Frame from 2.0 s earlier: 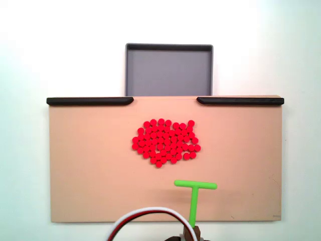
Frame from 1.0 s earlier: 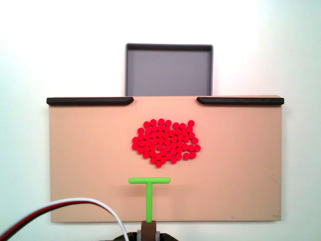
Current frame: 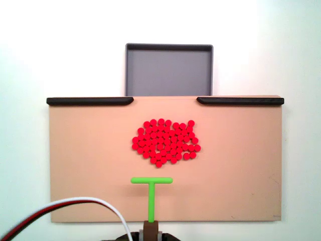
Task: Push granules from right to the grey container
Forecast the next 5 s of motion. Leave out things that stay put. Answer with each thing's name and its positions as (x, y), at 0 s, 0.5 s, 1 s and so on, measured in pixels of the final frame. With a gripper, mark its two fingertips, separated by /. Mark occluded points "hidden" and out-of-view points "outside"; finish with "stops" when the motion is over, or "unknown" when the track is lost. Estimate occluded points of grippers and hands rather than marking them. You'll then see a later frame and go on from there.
green T-shaped pusher: (151, 203) (154, 203) (206, 210) (232, 206) (244, 183) (242, 163) (237, 155) (235, 152) (233, 152) (230, 151) (228, 150)
gripper: (139, 232)/(162, 233) (143, 232)/(166, 232) (211, 239)/(230, 229) (249, 230)/(262, 211) (265, 202)/(274, 180) (262, 181)/(270, 159) (256, 170)/(263, 150) (254, 167)/(261, 147) (252, 166)/(258, 146) (249, 165)/(255, 145) (247, 164)/(253, 144)

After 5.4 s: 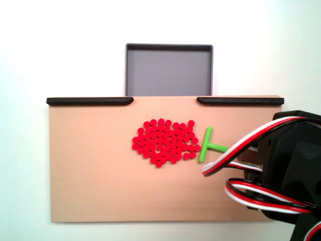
red granules: (166, 142) (165, 142) (164, 142) (164, 142) (164, 142) (164, 142) (163, 142) (162, 141) (161, 141) stops
green T-shaped pusher: (226, 150) (222, 149) (219, 148) (217, 148) (216, 147) (216, 146) (213, 144) (210, 142) (208, 139) (204, 137) (202, 135)
gripper: (245, 163)/(250, 144) (241, 162)/(246, 143) (238, 161)/(244, 142) (236, 161)/(242, 141) (235, 160)/(241, 141) (234, 160)/(240, 141) (230, 158)/(237, 139) (227, 157)/(235, 138) (224, 156)/(232, 137) (220, 155)/(229, 136) (217, 154)/(227, 135)

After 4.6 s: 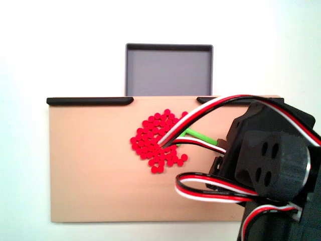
green T-shaped pusher: (203, 137) (201, 134) (200, 132) (200, 131) (199, 131) (197, 129) (197, 128) (195, 127) (194, 126) (192, 125) (191, 120)
gripper: (219, 155)/(228, 136) (216, 153)/(226, 135) (213, 152)/(223, 134) (212, 151)/(223, 134) (210, 150)/(222, 134) (207, 149)/(220, 134) (205, 148)/(219, 133) (203, 147)/(217, 133) (200, 147)/(215, 133) (198, 146)/(213, 133) (196, 141)/(212, 128)

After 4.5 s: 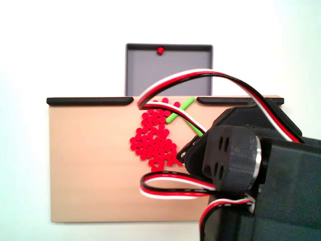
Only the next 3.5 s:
green T-shaped pusher: (192, 125) (191, 120) (190, 115) (189, 110) (186, 103) (181, 128) (173, 174) (169, 202)
gripper: (198, 146)/(213, 133) (196, 141)/(212, 128) (194, 136)/(210, 124) (191, 130)/(208, 120) (186, 125)/(204, 116) (176, 153)/(197, 148) (163, 204)/(186, 204) (154, 234)/(180, 237)

